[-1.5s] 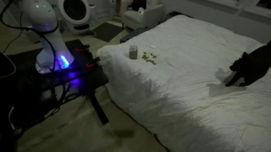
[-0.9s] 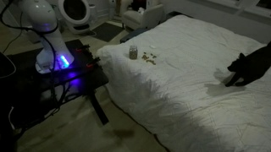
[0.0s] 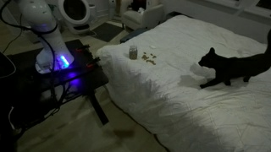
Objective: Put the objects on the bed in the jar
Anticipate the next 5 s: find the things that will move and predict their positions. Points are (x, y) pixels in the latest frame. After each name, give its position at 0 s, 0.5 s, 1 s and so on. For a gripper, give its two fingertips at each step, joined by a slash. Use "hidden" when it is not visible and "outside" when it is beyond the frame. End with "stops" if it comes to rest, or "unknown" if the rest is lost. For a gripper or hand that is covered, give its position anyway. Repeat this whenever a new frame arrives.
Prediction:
gripper: outside outside (149, 3)/outside (152, 10)/(154, 2) (152, 18)/(155, 10) (152, 27)/(156, 20) (152, 35)/(156, 28) (151, 36)/(156, 29) (152, 38)/(157, 32) (153, 43)/(158, 38) (152, 49)/(157, 44)

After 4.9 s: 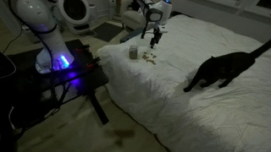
small brown treat: (154, 57) (154, 57) (154, 57) (154, 57) (154, 57) (154, 57) (154, 57) (155, 55) (156, 53) (157, 51) (157, 49)
gripper: (152, 48)/(156, 44) (153, 53)/(158, 48) (153, 56)/(158, 52) (152, 57)/(157, 54) (152, 58)/(157, 54) (152, 59)/(156, 56) (153, 58)/(155, 57) (155, 58)/(155, 58) (156, 55)/(156, 55) (157, 51)/(157, 50) (157, 50)/(157, 49)

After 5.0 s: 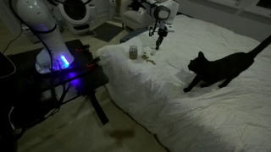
small brown treat: (157, 49) (155, 48) (153, 46) (147, 43) (140, 40) (136, 41) (135, 43) (134, 46) (135, 46) (134, 49) (134, 51)
gripper: (157, 50)/(157, 49) (156, 50)/(156, 50) (154, 47)/(154, 47) (147, 44)/(146, 44) (140, 40)/(140, 40) (136, 41)/(136, 41) (135, 43)/(135, 43) (134, 46)/(134, 46) (135, 48)/(134, 47) (135, 47)/(135, 47) (137, 46)/(135, 44)

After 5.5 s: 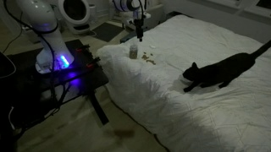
gripper: (141, 41)/(138, 38) (146, 44)/(146, 41) (145, 52)/(145, 49) (146, 56)/(147, 52) (145, 59)/(147, 54) (146, 60)/(148, 55) (145, 59)/(147, 53) (143, 59)/(146, 54) (144, 58)/(145, 56) (145, 57)/(145, 56) (146, 55)/(146, 54)

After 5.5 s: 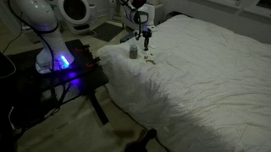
small brown treat: (146, 50) (143, 47) (141, 43) (138, 41) (136, 44) (135, 46) (135, 47) (134, 49) stops
gripper: (146, 51)/(146, 50) (144, 47)/(144, 47) (142, 44)/(142, 43) (139, 41)/(139, 41) (136, 44)/(136, 44) (135, 48)/(134, 48) (135, 48)/(135, 47) (135, 48)/(134, 47) (135, 47)/(135, 47) (136, 44)/(136, 44) (142, 43)/(142, 43)

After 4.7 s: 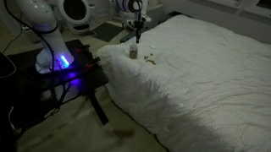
small brown treat: (152, 62) (152, 62) (152, 62) (152, 62) (152, 62) (152, 62) (152, 62) (152, 62) (151, 62) (151, 59) (150, 55)
gripper: (138, 43)/(138, 43) (144, 44)/(144, 44) (149, 50)/(149, 49) (149, 56)/(149, 52) (151, 59)/(151, 55) (152, 61)/(151, 56) (152, 63)/(151, 58) (151, 64)/(150, 59) (151, 63)/(151, 61) (151, 63)/(151, 63) (151, 60)/(151, 60)

